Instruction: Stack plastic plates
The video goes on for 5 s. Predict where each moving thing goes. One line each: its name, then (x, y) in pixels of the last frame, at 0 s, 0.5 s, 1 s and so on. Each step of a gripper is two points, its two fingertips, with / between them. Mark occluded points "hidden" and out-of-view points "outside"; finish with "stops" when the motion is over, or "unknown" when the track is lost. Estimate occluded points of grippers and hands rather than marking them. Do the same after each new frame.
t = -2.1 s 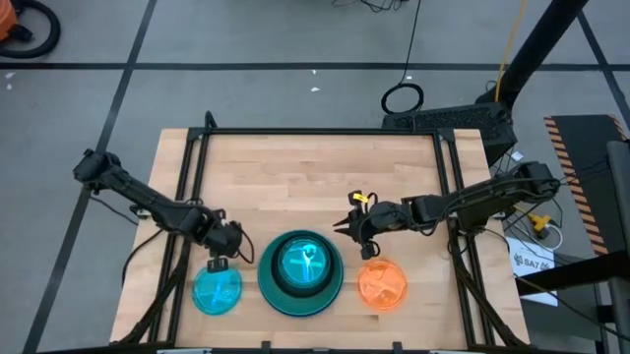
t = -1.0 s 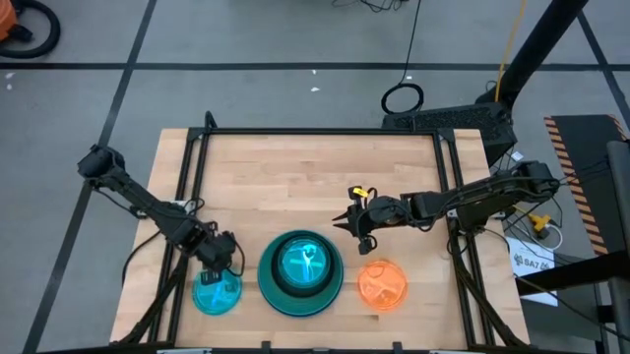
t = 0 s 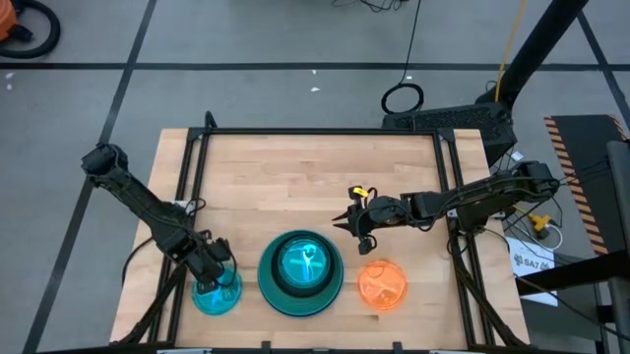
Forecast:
translucent blue plastic plate: (217, 290) (217, 290) (217, 290) (217, 290) (217, 291) (217, 292) (221, 289) (231, 281) (240, 274) (270, 246) (290, 235)
robot's left gripper: (216, 264)/(217, 276) (218, 260)/(219, 273) (218, 259)/(219, 272) (219, 265)/(219, 270) (219, 265)/(219, 270) (218, 267)/(218, 267) (219, 268)/(219, 268) (222, 264)/(222, 264) (233, 253)/(233, 253) (258, 227)/(258, 227) (274, 211)/(274, 211)

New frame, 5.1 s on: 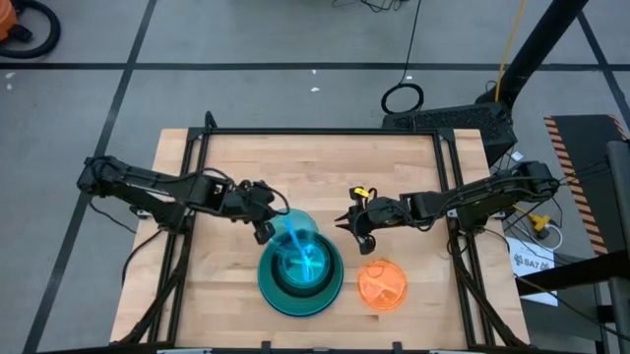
translucent blue plastic plate: (292, 234) (299, 245) (300, 250) (301, 255) (301, 258) stops
robot's left gripper: (275, 213)/(275, 213) (286, 222)/(286, 222) (287, 226)/(287, 226) (288, 229)/(288, 229) (289, 233)/(290, 234) (289, 234)/(290, 235) (289, 236)/(289, 238) (291, 228)/(293, 238) (290, 217)/(291, 229) (270, 203)/(272, 215) (250, 191)/(253, 203)
robot's right gripper: (335, 224)/(335, 221) (337, 225)/(336, 221) (337, 225)/(337, 221) (337, 225)/(337, 221) (337, 225)/(337, 221) (337, 225)/(337, 221) (337, 225)/(337, 221) (337, 225)/(337, 221) (335, 224)/(335, 220) (328, 229)/(329, 225) (331, 268)/(332, 264)

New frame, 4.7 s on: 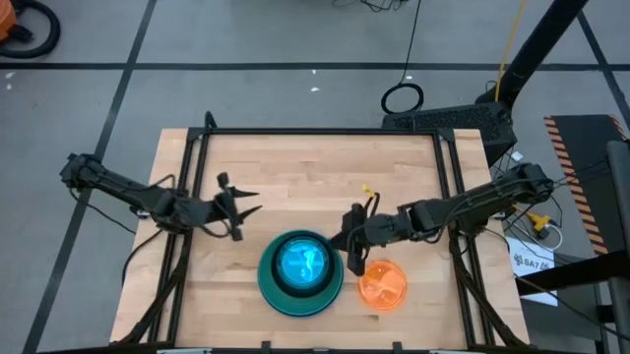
translucent orange plastic plate: (382, 284) (382, 284) (382, 284) (382, 284) (381, 284) (381, 284) (380, 283) (379, 282) (381, 279) (376, 279) (350, 271)
robot's left gripper: (260, 194)/(263, 206) (244, 188)/(247, 200) stops
robot's right gripper: (328, 244)/(329, 240) (339, 283)/(341, 281) (374, 312)/(376, 310) (384, 288)/(386, 286) (369, 305)/(370, 301) (366, 310)/(368, 297) (362, 307)/(367, 296) (365, 301)/(368, 296) (372, 299)/(372, 299) (373, 295)/(373, 295) (368, 288)/(368, 288)

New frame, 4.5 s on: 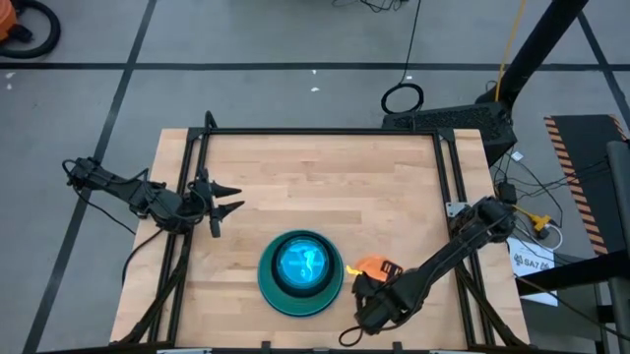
translucent orange plastic plate: (376, 279) (350, 271) (324, 264) (297, 256) (298, 259) stops
robot's right gripper: (373, 295)/(373, 295) (368, 288)/(368, 288) (340, 278)/(340, 278) (310, 276)/(310, 276) (310, 276)/(310, 276) (311, 278)/(310, 273) (314, 282)/(313, 269) (315, 278)/(314, 263) (321, 248)/(319, 236) (345, 222)/(345, 210) (373, 209)/(374, 197)

